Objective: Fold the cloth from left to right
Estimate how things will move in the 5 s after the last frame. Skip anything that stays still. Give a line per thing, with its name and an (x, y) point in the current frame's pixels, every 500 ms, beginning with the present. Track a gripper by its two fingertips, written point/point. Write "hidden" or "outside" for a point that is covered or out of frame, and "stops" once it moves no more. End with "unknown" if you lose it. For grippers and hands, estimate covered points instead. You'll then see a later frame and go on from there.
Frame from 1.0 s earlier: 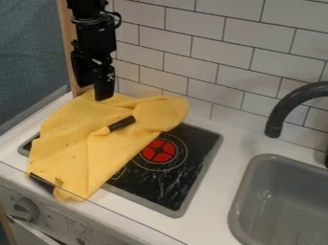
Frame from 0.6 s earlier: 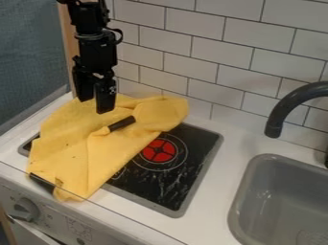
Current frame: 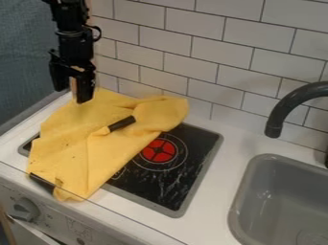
yellow cloth: (97, 137) (97, 137) (97, 137) (97, 137) (97, 137) (97, 136) (95, 136) (95, 132) (100, 138) (103, 144) (104, 145)
black robot gripper: (61, 89)/(84, 101) (44, 89)/(68, 101) (43, 101)/(67, 113) (46, 102)/(69, 114) (51, 108)/(70, 118) (56, 110)/(68, 118) (59, 110)/(66, 118) (64, 97)/(71, 104) (81, 112)/(88, 118) (95, 122)/(102, 129) (95, 118)/(107, 127)

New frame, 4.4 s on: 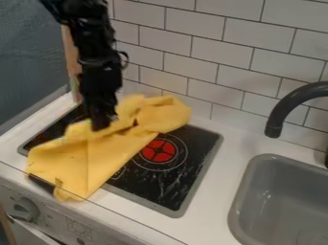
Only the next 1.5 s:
black robot gripper: (95, 123)/(101, 130) (95, 119)/(106, 128) (96, 115)/(110, 125) (96, 111)/(115, 123)

